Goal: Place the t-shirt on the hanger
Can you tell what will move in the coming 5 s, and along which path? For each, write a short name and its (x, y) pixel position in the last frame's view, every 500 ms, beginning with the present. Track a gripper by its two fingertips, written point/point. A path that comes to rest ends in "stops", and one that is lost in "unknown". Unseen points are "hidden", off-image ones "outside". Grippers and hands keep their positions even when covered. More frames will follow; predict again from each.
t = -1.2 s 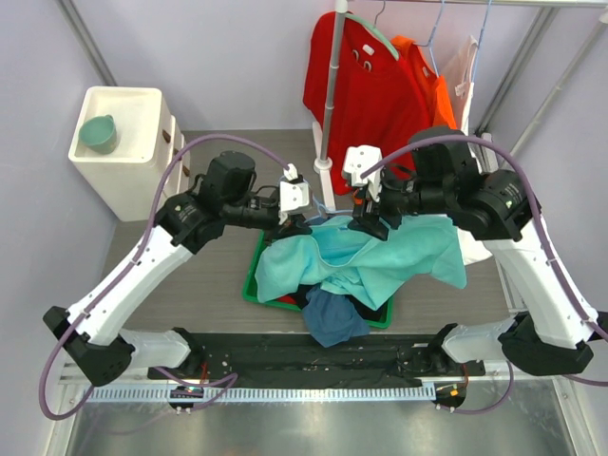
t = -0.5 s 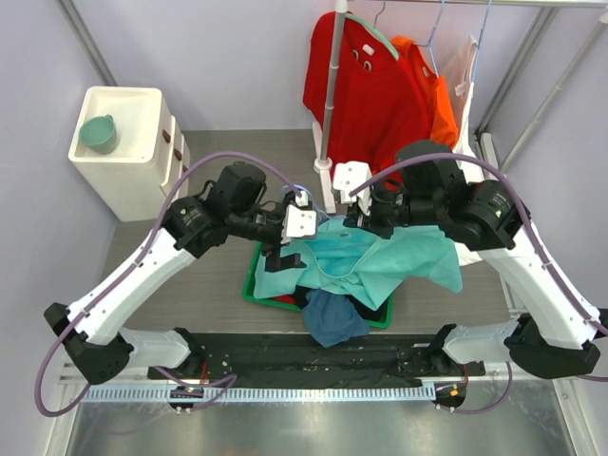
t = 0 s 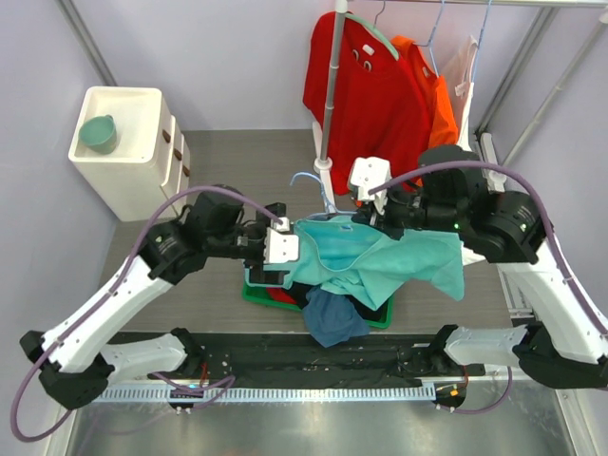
turquoise t-shirt: (367, 258) (401, 228) (465, 263) (497, 278) (520, 244) (523, 145) (519, 132) (516, 131) (513, 138) stops
light blue wire hanger: (342, 219) (423, 170) (530, 234) (593, 265) (581, 154) (576, 43) (564, 39) (556, 47) (548, 60) (544, 65) (543, 66)
robot's left gripper: (291, 226)/(290, 270) (265, 196)/(281, 240) (274, 197)/(287, 240) (281, 206)/(292, 249) (290, 215)/(299, 256) (289, 218)/(298, 259) (286, 226)/(295, 267) (286, 228)/(295, 268) (285, 228)/(294, 267) (279, 233)/(291, 270) (261, 232)/(283, 254)
robot's right gripper: (354, 215)/(354, 215) (450, 177)/(450, 177) (582, 270)/(582, 270) outside (603, 148)/(603, 148) (605, 49)/(605, 49) (582, 35)/(582, 35) (568, 48)/(568, 48) (546, 68)/(559, 65) (511, 119)/(560, 108) (450, 218)/(483, 209)

